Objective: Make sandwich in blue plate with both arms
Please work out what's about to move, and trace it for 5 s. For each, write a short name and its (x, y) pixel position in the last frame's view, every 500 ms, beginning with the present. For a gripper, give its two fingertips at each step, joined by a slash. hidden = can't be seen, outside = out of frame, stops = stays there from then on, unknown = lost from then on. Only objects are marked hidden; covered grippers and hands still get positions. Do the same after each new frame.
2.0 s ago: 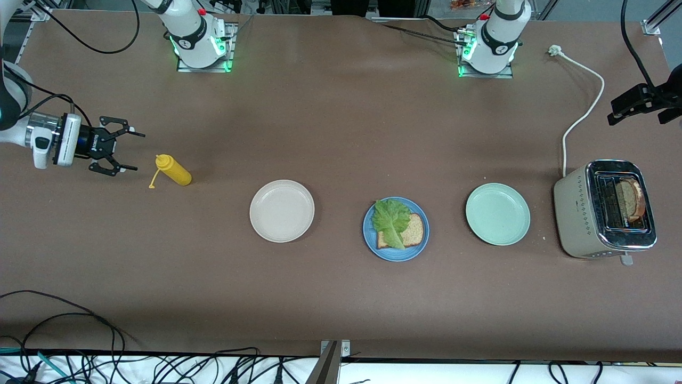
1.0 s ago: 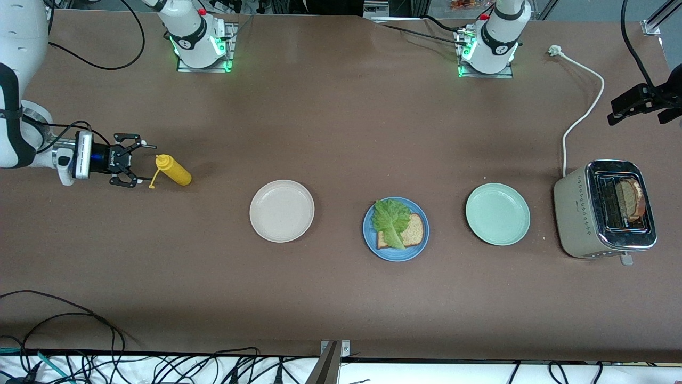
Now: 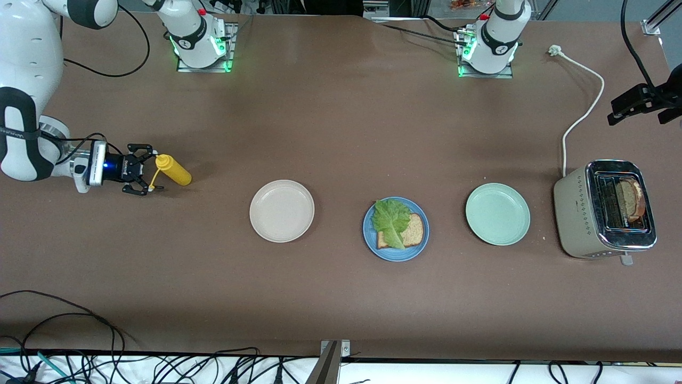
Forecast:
yellow mustard bottle: (174, 170) (174, 170) (179, 178) (180, 203) (212, 229) (274, 234) (325, 219) (339, 211) stops
robot's right gripper: (163, 185)/(167, 157) (175, 186)/(177, 158) (190, 184)/(191, 170) (199, 204)/(199, 202) (227, 232)/(228, 229) (283, 243)/(284, 240) (333, 226)/(334, 223) (346, 218)/(347, 216) (339, 222)/(340, 220) (338, 223)/(338, 221) (334, 222)/(334, 222)

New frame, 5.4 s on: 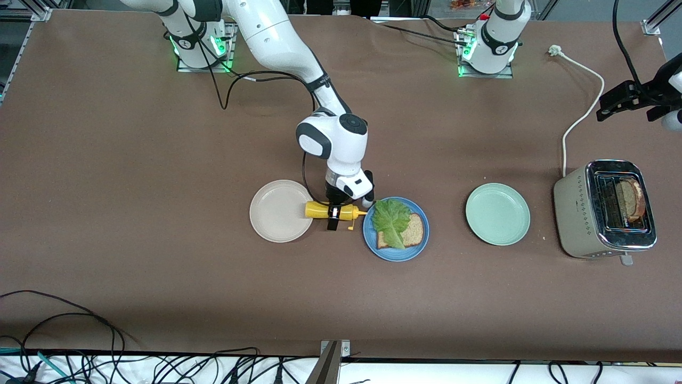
yellow mustard bottle: (334, 211) (335, 211) (334, 209) (312, 196) (249, 192) (193, 189) (161, 182) (157, 179) (163, 175) (173, 174) (177, 174)
robot's left gripper: (600, 116)/(647, 116) (601, 116)/(648, 116) (605, 116)/(652, 116) (618, 117)/(664, 115) (630, 140)/(676, 135) (643, 156)/outside (640, 166)/(679, 159) (627, 187)/(664, 184) (621, 198)/(657, 199) (621, 199)/(653, 199) (631, 199)/(637, 199)
robot's right gripper: (330, 223)/(330, 222) (332, 223)/(332, 223) (334, 222)/(334, 222) (315, 209)/(315, 209) (258, 200)/(258, 199) (205, 196)/(205, 195) (176, 184)/(176, 183) (180, 178)/(180, 177) (185, 171)/(185, 170) (193, 169)/(192, 168) (195, 169)/(195, 168)

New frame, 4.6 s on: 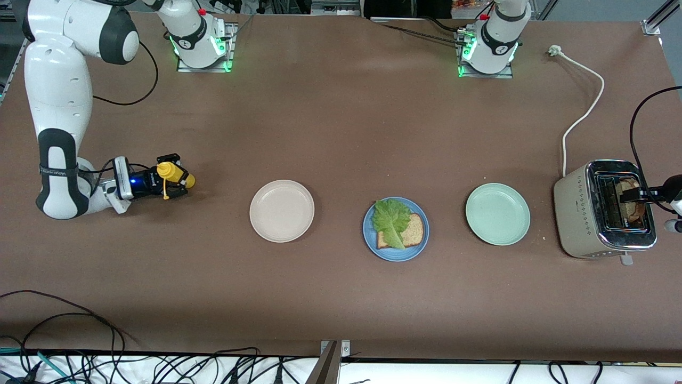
slice of toasted bread: (629, 199) (629, 199) (633, 193) (640, 177) (644, 163) (605, 171) (562, 179) (502, 187) (444, 188) (419, 200) (393, 211)
robot's left gripper: (622, 199)/(650, 199) (631, 199)/(636, 199) (638, 187)/(643, 187) (661, 161)/(665, 161) (661, 155)/(665, 155) (636, 159)/(640, 160) (571, 170)/(574, 170) (515, 178)/(518, 178) (453, 182)/(455, 183) (408, 205)/(410, 205) (398, 210)/(400, 210)
robot's right gripper: (194, 169)/(194, 168) (196, 169)/(196, 168) (197, 175)/(194, 163) (191, 183)/(185, 158) (175, 182)/(169, 155) (143, 187)/(137, 159) (120, 187)/(114, 157) (107, 178)/(105, 150) (89, 154)/(111, 138) (91, 143)/(127, 133) (89, 138)/(128, 130)

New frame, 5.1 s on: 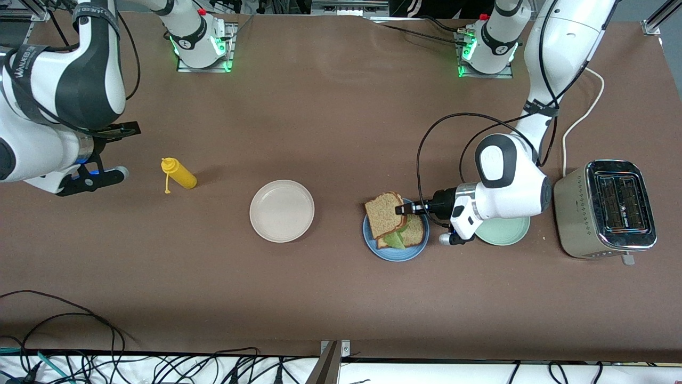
robot's left gripper: (396, 210)/(398, 210) (402, 214)/(403, 214) (402, 216)/(412, 217) (406, 217)/(424, 219) (413, 218)/(430, 221) (448, 219)/(470, 228) (517, 202)/(545, 213) (551, 154)/(586, 167) (574, 103)/(618, 108) (589, 81)/(637, 83) (596, 81)/(645, 83)
robot's right gripper: (91, 137)/(131, 129) (82, 138)/(120, 129) (67, 134)/(108, 127) (50, 126)/(95, 121) (45, 125)/(85, 122) (36, 111)/(78, 106) (82, 141)/(124, 136) (90, 140)/(131, 135) (92, 138)/(133, 132) (93, 137)/(135, 131) (87, 137)/(130, 132)

